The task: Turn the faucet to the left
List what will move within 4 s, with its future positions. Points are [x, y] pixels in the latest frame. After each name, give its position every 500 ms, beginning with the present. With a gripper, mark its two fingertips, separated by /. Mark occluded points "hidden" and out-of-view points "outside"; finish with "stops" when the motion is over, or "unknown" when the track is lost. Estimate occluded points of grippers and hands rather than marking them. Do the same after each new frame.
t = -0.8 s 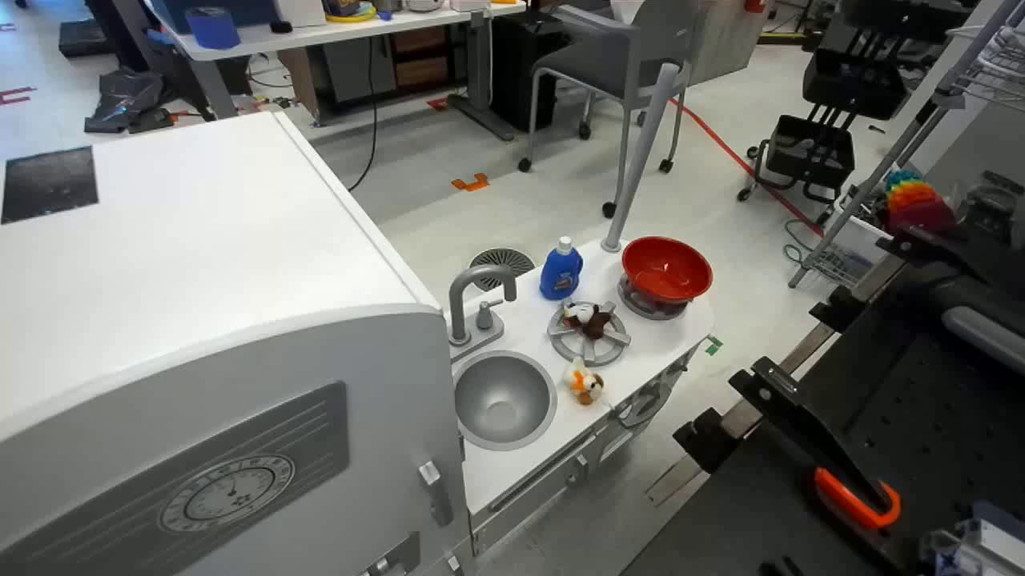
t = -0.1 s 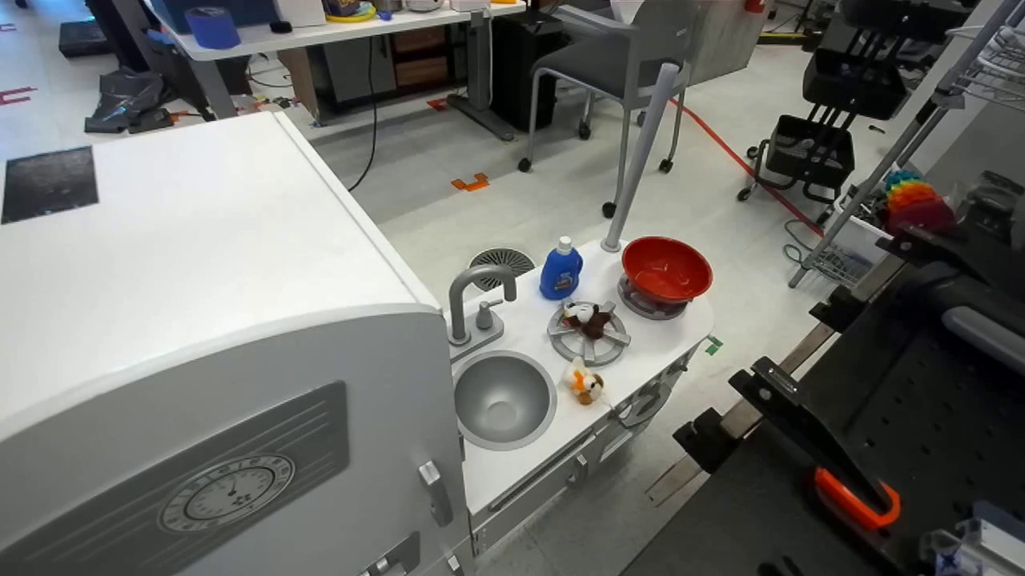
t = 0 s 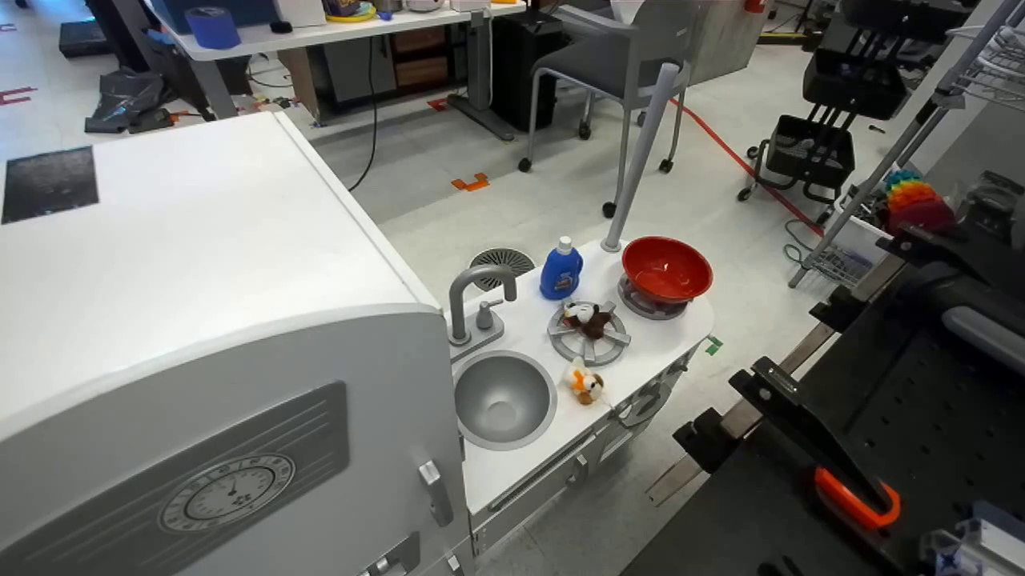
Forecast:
gripper: outside outside [594, 107]/[546, 134] [558, 190]/[523, 219] [554, 241]/[536, 277] [526, 263]/[525, 304] [493, 275]/[498, 317] [494, 273]/[496, 311] [502, 278]/[495, 309]

